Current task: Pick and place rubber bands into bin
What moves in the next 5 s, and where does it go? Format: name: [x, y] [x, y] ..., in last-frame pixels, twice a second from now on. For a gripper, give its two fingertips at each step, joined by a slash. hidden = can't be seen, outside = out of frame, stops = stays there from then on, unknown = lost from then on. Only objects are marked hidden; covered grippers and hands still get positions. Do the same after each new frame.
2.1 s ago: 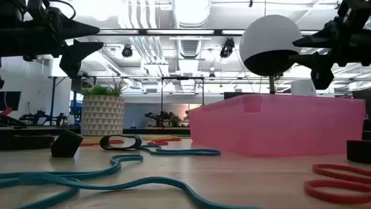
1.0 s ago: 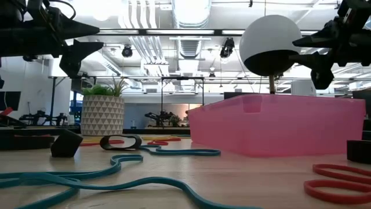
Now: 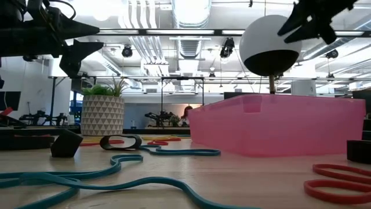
robot's right gripper: [277, 35]/[282, 41] [304, 60]/[310, 63] outside outside [351, 119]/[366, 117] [353, 141]/[365, 135] [352, 144]/[359, 140] [356, 148]/[359, 146] [357, 148]/[357, 148] [340, 143]/[340, 143] [316, 122]/[316, 122]

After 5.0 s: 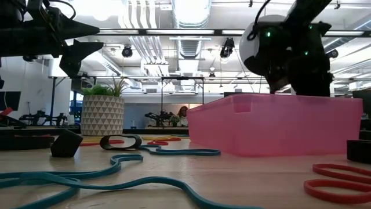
robot's right gripper: [316, 122]/[316, 122] [288, 83]/[288, 83] [272, 56]/[272, 56] [329, 91]/[324, 91] [343, 125]/[322, 122] [342, 148]/[328, 146] [317, 149]/[314, 148] [311, 122]/[311, 122] [254, 45]/[254, 45] [259, 83]/[259, 83] [286, 74]/[277, 76]

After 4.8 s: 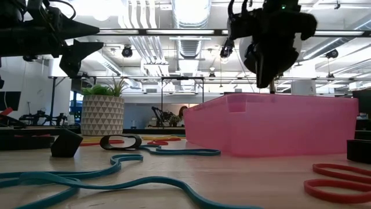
wide black rubber band: [121, 142] [121, 142] [121, 142] [121, 142] [121, 142] [121, 142] [122, 142] [160, 98] [198, 54] hidden hidden
robot's left gripper: [104, 49]/[100, 38] [104, 49]/[100, 38] [103, 33]/[98, 18] [107, 32]/[103, 16] [80, 83]/[63, 70] [110, 117]/[89, 109] [113, 146]/[99, 145] [155, 94]/[154, 94] [217, 72]/[217, 69] [167, 78]/[161, 71] [126, 80]/[120, 75]
robot's right gripper: [264, 88]/[262, 88] [339, 59]/[320, 65] outside outside outside outside outside outside outside outside outside

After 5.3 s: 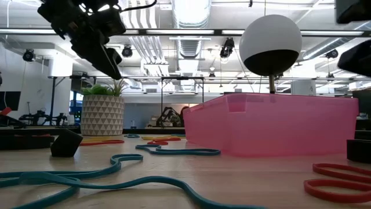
wide black rubber band: [361, 152] hidden hidden [303, 36] [266, 54] hidden hidden hidden hidden hidden hidden
yellow rubber band: [95, 140] [95, 140] [95, 140] [95, 140] [95, 140] [95, 140] [95, 140] [95, 140] [95, 140] [95, 140] [124, 117]
robot's left gripper: [120, 77]/[114, 72] [120, 78]/[115, 73] [126, 73]/[121, 67] [131, 69]/[126, 63] [133, 69]/[128, 63] [135, 87]/[129, 85] [102, 125]/[97, 124] [113, 124]/[115, 122] [109, 130]/[100, 132] [98, 151]/[94, 152] [134, 91]/[134, 91]
robot's right gripper: outside outside outside [325, 40]/[325, 40] [251, 70]/[257, 74] [316, 36]/[312, 47] [356, 53]/[353, 61] [356, 84]/[354, 84] [362, 91]/[359, 89] stops

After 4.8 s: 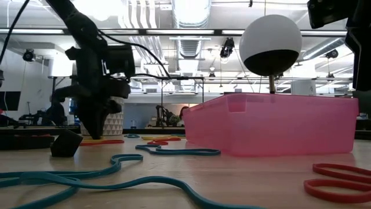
yellow rubber band: [94, 140] [170, 82] [217, 66] hidden hidden hidden hidden hidden hidden hidden hidden
robot's left gripper: [93, 143]/[93, 143] [183, 38]/[183, 38] [208, 83]/[207, 82] [177, 53]/[174, 47] [150, 63]/[152, 54] [150, 61]/[152, 52] [149, 62]/[151, 52] [150, 62]/[152, 53] [152, 60]/[154, 51] [144, 68]/[145, 60] [142, 72]/[141, 65]
robot's right gripper: [362, 91]/[358, 89] [362, 92]/[357, 90] [361, 91]/[361, 90] outside outside outside outside outside [266, 47]/[266, 47] [270, 70]/[275, 74] outside

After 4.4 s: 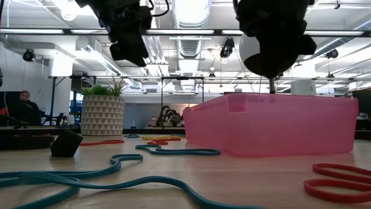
robot's left gripper: [146, 65]/[147, 57] [142, 72]/[141, 65] [103, 95]/[94, 91] [40, 106]/[17, 102] [32, 147]/[15, 149] [87, 135]/[87, 135] [191, 39]/[191, 39] [237, 79]/[237, 78] [142, 92]/[128, 89] [90, 96]/[68, 92] [93, 106]/[82, 98]
robot's right gripper: [266, 75]/[270, 78] outside outside outside outside outside outside outside outside outside outside

